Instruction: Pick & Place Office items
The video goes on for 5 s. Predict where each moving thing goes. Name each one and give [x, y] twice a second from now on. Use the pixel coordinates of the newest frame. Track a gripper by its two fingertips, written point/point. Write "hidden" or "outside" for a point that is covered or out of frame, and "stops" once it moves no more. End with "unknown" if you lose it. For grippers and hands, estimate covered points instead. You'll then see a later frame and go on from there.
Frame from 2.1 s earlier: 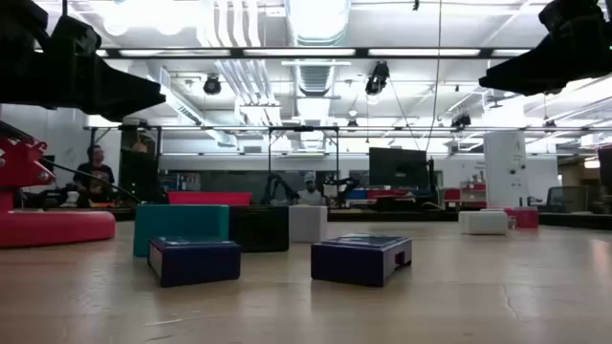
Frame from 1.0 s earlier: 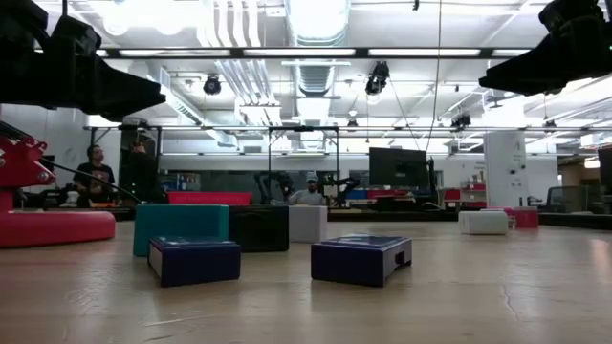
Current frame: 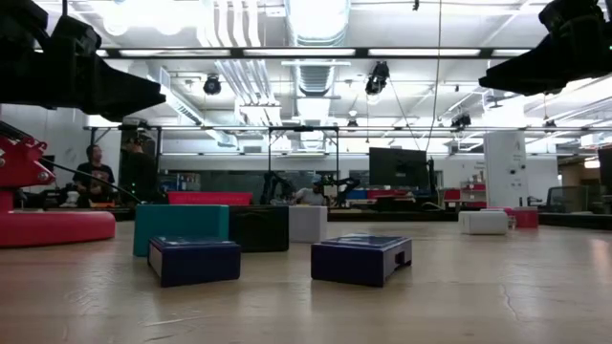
robot's right gripper: [486, 76]/[477, 85] [486, 76]/[477, 85] [478, 56]/[477, 71] [460, 47]/[462, 62] [439, 50]/[452, 70] [465, 66]/[483, 81] [478, 91]/[492, 100] [484, 114]/[499, 118] [478, 126]/[491, 128] [505, 151]/[522, 154] [486, 159]/[501, 157]

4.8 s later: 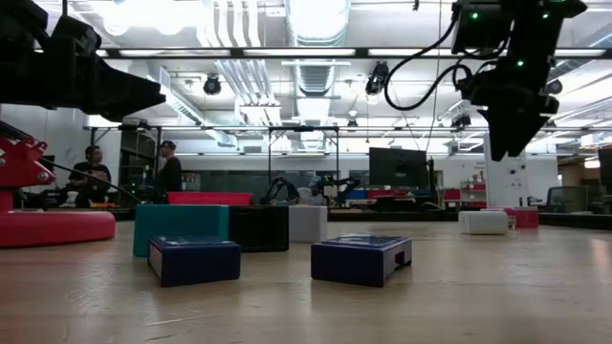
small clear tape dispenser: [498, 220] [498, 220] [498, 220] [498, 220] [498, 220] [498, 220] [497, 220] [497, 220] [494, 216] [487, 193] [488, 155]
robot's right gripper: [496, 160]/[512, 157] [478, 159]/[493, 158] [490, 184]/[506, 182] [487, 206]/[502, 202] [482, 219]/[495, 214] [483, 228]/[498, 223] [485, 228]/[501, 223] [492, 226]/[499, 224] [492, 226]/[499, 224] [482, 199]/[490, 199] [485, 159]/[493, 163]

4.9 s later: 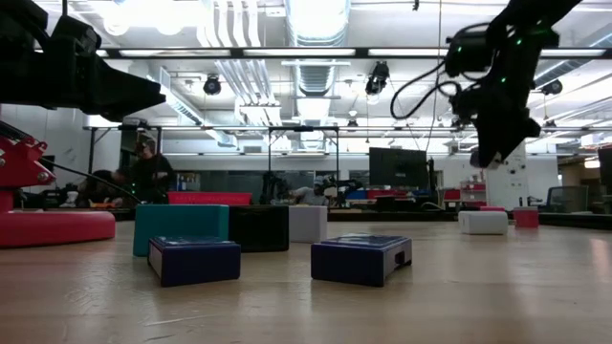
small clear tape dispenser: [486, 159] [499, 138] [512, 118] [564, 95] hidden hidden hidden hidden hidden hidden hidden
robot's right gripper: [484, 165]/[491, 168] [499, 146]/[507, 153] [509, 121]/[518, 130] [556, 92]/[571, 104] outside outside outside outside outside outside outside

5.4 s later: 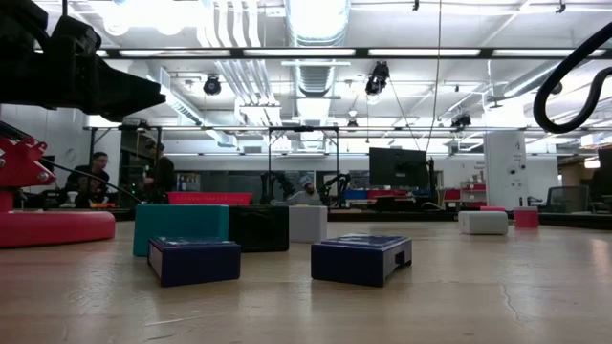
robot's right gripper: outside outside [607, 66]/outside [535, 111]/[566, 109] [509, 136]/[536, 133] [502, 157]/[527, 156] [512, 190]/[541, 189] [508, 206]/[537, 205] [515, 217]/[543, 216] [514, 216]/[533, 215] [516, 216]/[532, 215]

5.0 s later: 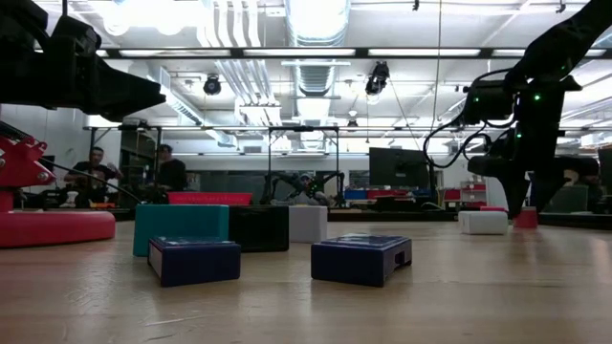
small pink box: [525, 217] [516, 195] [518, 158] hidden hidden hidden hidden hidden hidden hidden hidden
robot's right gripper: [516, 216]/[532, 215] [506, 193]/[522, 194] [508, 155]/[525, 158] [539, 112]/[559, 118] outside outside outside outside outside outside outside

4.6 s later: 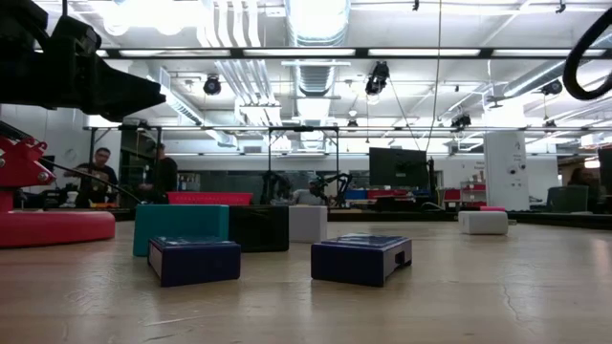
robot's right gripper: outside outside [560, 74]/[588, 82] [498, 102]/[516, 104] [485, 157]/[497, 155] [490, 184]/[498, 180] [492, 196]/[499, 192] [493, 211]/[499, 207] [491, 213]/[498, 208] [490, 209]/[496, 205] [484, 211]/[490, 208]

